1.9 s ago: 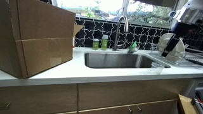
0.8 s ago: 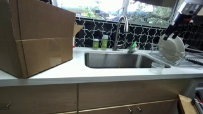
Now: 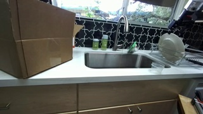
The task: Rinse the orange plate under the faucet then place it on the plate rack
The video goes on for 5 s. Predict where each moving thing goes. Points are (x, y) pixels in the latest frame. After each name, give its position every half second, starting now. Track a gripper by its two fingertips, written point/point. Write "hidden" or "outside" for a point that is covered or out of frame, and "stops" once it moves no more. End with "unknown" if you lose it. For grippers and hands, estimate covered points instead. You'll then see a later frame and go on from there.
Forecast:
cream round plate: (172, 47) (172, 47) (172, 47) (172, 47) (172, 47) (172, 46) (173, 45) (174, 42) (178, 37) (177, 34) (172, 34)
gripper: (179, 33)/(169, 34) (181, 34)/(171, 36) (180, 37)/(170, 39) (177, 40)/(168, 42) (173, 41)/(169, 41) (171, 40)/(170, 41) (171, 39)/(170, 39) (174, 36)/(172, 36) (178, 31)/(177, 32) (173, 28)/(172, 29) (165, 32)/(165, 33)

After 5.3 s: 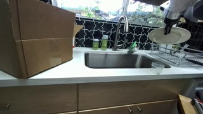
cream round plate: (170, 35) (159, 37) (148, 37) (143, 39) (140, 41) (138, 43) (137, 46) (133, 46) (130, 45) (132, 44) (135, 43)
gripper: (165, 32)/(165, 34) (157, 34)/(157, 35) (147, 35)/(147, 37) (142, 37)/(142, 39) (138, 40)/(138, 41) (136, 44)/(136, 45) (135, 45)/(135, 46) (132, 45)/(132, 46) (128, 44)/(128, 45) (131, 42)/(130, 44) (134, 43)/(133, 44)

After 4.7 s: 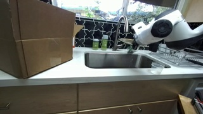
cream round plate: (134, 43) (135, 44) (132, 44) (131, 43) (130, 41) (133, 43) (136, 44) (139, 44) (143, 45) (145, 45) (148, 45)
gripper: (133, 42)/(133, 43) (134, 43)/(133, 44) (131, 43)/(130, 44) (127, 42)/(126, 43) (128, 39)/(128, 40) (131, 41)/(131, 42) (133, 43)/(133, 44) (137, 42)/(137, 44) (142, 42)/(142, 43) (144, 42)/(145, 43) (148, 43)/(148, 44)

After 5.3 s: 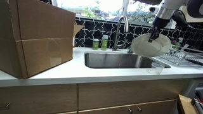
cream round plate: (151, 45) (158, 38) (163, 33) (163, 32) (168, 30) (172, 30) (172, 32) (173, 33) (177, 35) (177, 38) (177, 42)
gripper: (150, 41)/(150, 42) (157, 30)/(156, 30) (161, 26)/(160, 27) (161, 26)/(160, 27) (167, 23)/(166, 23) (173, 22)/(172, 22) (173, 24)/(172, 24) (174, 26)/(173, 26) (179, 27)/(178, 27) (180, 33)/(178, 32) (178, 35)/(177, 35)

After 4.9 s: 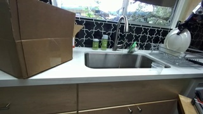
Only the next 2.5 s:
cream round plate: (177, 42) (176, 44) (175, 46) (176, 47) (174, 48) (173, 48)
gripper: (179, 35)/(177, 35) (177, 37)/(176, 37) (176, 39)/(175, 38) (176, 39)/(173, 39) (179, 37)/(172, 36) (186, 27)/(177, 26)

